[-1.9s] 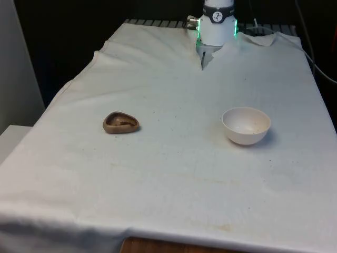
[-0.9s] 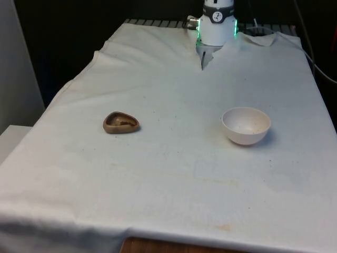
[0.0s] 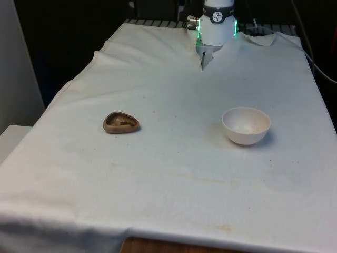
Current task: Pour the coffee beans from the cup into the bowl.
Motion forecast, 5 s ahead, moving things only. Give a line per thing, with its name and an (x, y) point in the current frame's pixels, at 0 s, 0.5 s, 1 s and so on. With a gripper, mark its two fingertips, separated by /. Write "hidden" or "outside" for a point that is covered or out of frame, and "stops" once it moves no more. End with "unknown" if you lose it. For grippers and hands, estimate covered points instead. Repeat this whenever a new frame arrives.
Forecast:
black robot gripper: (136, 18)/(176, 20) (117, 30)/(154, 31) (108, 47)/(143, 47) (98, 63)/(133, 63) (87, 81)/(122, 81) (77, 95)/(111, 97) (73, 106)/(106, 109) (73, 111)/(106, 114) (76, 112)/(109, 116) (80, 115)/(112, 117) (84, 117)/(116, 117)

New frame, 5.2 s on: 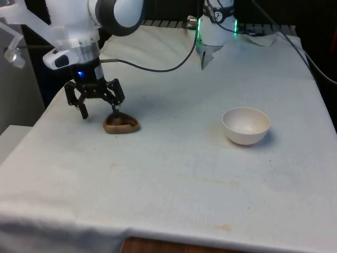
brown wooden cup: (121, 123) (121, 123) (121, 123) (121, 123) (121, 123) (119, 122) (117, 122) (117, 120) (118, 117) (123, 110) (131, 103)
coffee beans: (125, 123) (125, 123) (125, 123) (125, 123) (125, 123) (124, 122) (121, 121) (122, 120) (123, 117) hidden hidden
black robot gripper: (85, 118)/(117, 118) (83, 118)/(115, 118) (82, 119)/(113, 118) (83, 120)/(114, 119) (85, 120)/(115, 119) (94, 124)/(111, 123) (99, 125)/(107, 123) (100, 123)/(107, 121) (100, 119)/(108, 117) (105, 114)/(112, 111) (112, 107)/(120, 104)

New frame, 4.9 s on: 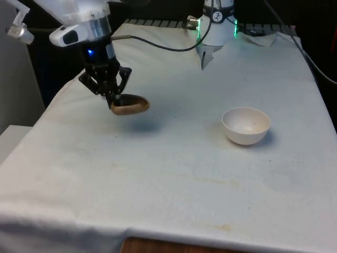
brown wooden cup: (129, 104) (140, 96) (149, 92) (161, 89) (174, 88) (187, 81) (196, 80) (206, 80) (215, 80) (222, 83) (226, 87)
black robot gripper: (111, 109)/(118, 106) (120, 100)/(128, 98) (129, 95)/(137, 93) (140, 92)/(149, 89) (152, 91)/(161, 88) (166, 84)/(175, 82) (175, 82)/(184, 80) (185, 82)/(194, 80) (194, 80)/(203, 78) (201, 81)/(211, 80) (206, 82)/(215, 83)

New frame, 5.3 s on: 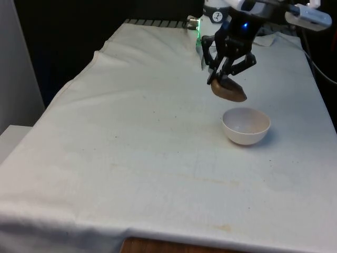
brown wooden cup: (228, 90) (230, 88) (232, 87) (234, 86) (236, 83) (238, 79) (241, 77) (243, 75) (244, 73) (243, 72) (243, 70)
coffee beans: hidden hidden hidden hidden hidden hidden hidden (249, 116) (247, 128) (246, 130) (245, 131)
black robot gripper: (209, 83)/(217, 84) (212, 80)/(220, 82) (215, 77)/(223, 80) (218, 73)/(226, 77) (222, 68)/(229, 73) (226, 63)/(232, 68) (230, 58)/(235, 64) (234, 55)/(239, 62) (237, 51)/(241, 59) (238, 50)/(242, 58) (240, 49)/(243, 56)

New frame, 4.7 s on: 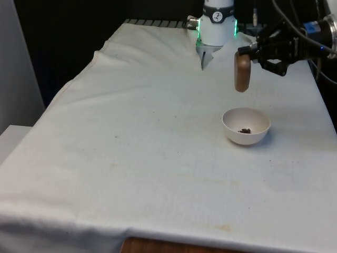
brown wooden cup: (242, 72) (246, 69) (252, 68) (257, 66) (262, 66) (263, 69) (260, 63) (249, 58) (238, 55) (221, 55) (206, 57)
black robot gripper: (239, 50)/(242, 58) (243, 48)/(246, 56) (250, 46)/(253, 54) (257, 45)/(260, 53) (261, 44)/(264, 52) (263, 47)/(266, 55) (260, 40)/(264, 49) (248, 35)/(252, 44) (236, 32)/(240, 41) (220, 31)/(223, 41) (203, 33)/(207, 42)

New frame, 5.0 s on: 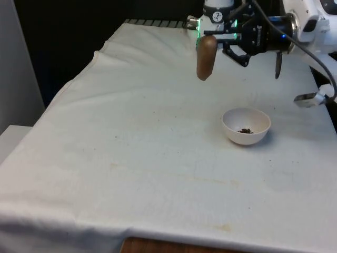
brown wooden cup: (206, 57) (194, 59) (184, 57) (178, 52) (176, 49) (177, 46) (178, 48) (177, 52) (175, 56) (171, 64) (169, 72)
black robot gripper: (204, 33)/(207, 42) (191, 35)/(194, 44) (180, 33)/(183, 41) (174, 28)/(177, 36) (171, 25)/(175, 32) (172, 23)/(176, 30) (171, 26)/(175, 33) (170, 30)/(175, 37) (168, 36)/(173, 42) (162, 44)/(168, 50) (159, 53)/(164, 59)

